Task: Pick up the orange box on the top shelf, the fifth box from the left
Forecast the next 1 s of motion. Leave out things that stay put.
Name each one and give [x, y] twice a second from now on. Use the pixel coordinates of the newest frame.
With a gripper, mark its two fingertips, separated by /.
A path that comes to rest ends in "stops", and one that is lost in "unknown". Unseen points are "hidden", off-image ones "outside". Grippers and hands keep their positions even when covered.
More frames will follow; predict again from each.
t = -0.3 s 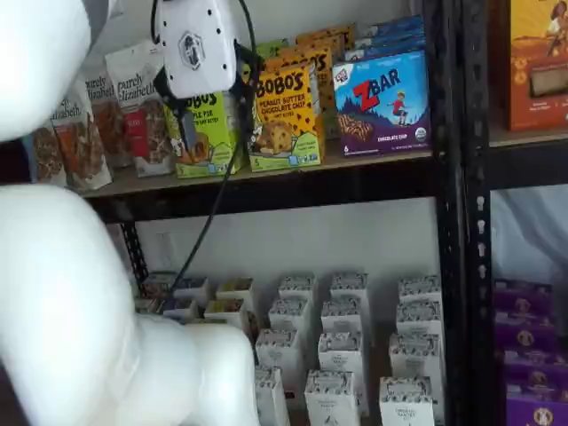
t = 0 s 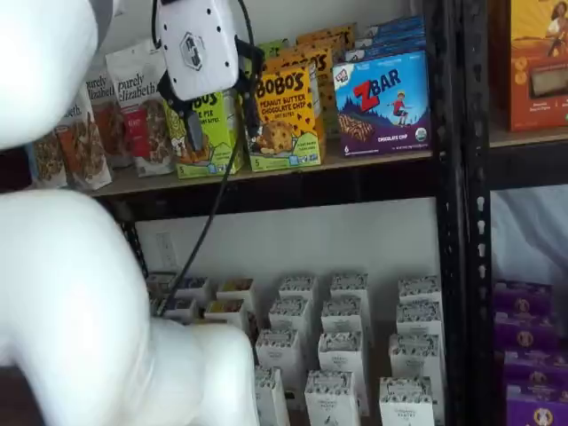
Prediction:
gripper: [203, 143]/[254, 132] [204, 141]/[254, 131] [209, 127]/[255, 117]

